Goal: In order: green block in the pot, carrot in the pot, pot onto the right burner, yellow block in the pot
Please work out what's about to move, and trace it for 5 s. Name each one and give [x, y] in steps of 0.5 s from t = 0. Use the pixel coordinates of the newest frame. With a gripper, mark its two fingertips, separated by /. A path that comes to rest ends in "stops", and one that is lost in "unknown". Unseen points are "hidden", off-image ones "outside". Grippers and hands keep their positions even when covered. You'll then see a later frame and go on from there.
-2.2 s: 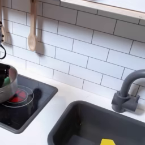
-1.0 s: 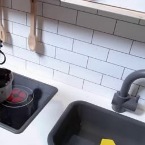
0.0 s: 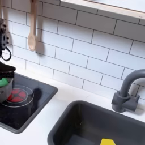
steel pot: [2, 86] [2, 86] [2, 86] [2, 86] [4, 88] [6, 91] [8, 95] [12, 97] [17, 98] [19, 99] [19, 99]
green block: [1, 83] [1, 83] [1, 83] [1, 83] [2, 84] hidden [6, 90] [13, 93] [21, 95] [24, 95] [25, 95]
orange toy carrot: hidden hidden hidden hidden hidden hidden [1, 95] [5, 97] [10, 99] [12, 100] [13, 100]
gripper: outside outside outside outside outside [9, 87]/[9, 87] [16, 88]/[16, 88] [24, 90]/[24, 90] [32, 96]/[32, 96] [34, 97]/[34, 97] [39, 83]/[39, 83]

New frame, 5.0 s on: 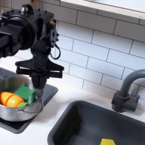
gripper: [39, 83]/[39, 83] [52, 79]/[52, 79] [71, 88]/[71, 88] [86, 110]/[86, 110] [94, 126]/[94, 126] [91, 130]/[99, 134] [91, 127]/[110, 136] [96, 131]/[115, 142] [96, 133]/outside [95, 135]/outside [95, 136]/outside

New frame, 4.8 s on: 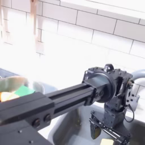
yellow block: [108, 144] [108, 144] [108, 144] [109, 144] [111, 142] [112, 137] [107, 122] [103, 108] [92, 94] [70, 78] [47, 66]
gripper: [95, 136]/outside [97, 141]/outside [98, 144]/outside outside [99, 144]/outside [106, 134]/[119, 142] [108, 119]/[122, 128] [99, 102]/[114, 109] [84, 88]/[101, 94] [58, 73]/[74, 77] [40, 61]/[56, 65]

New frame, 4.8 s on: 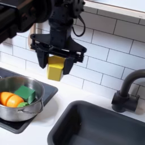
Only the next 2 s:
yellow block: [56, 68] [35, 65] [24, 72] [20, 79] [29, 86]
gripper: [49, 64]/[65, 68] [28, 59]/[44, 63] [14, 69]/[30, 72] [12, 74]/[27, 77] [10, 73]/[32, 77]

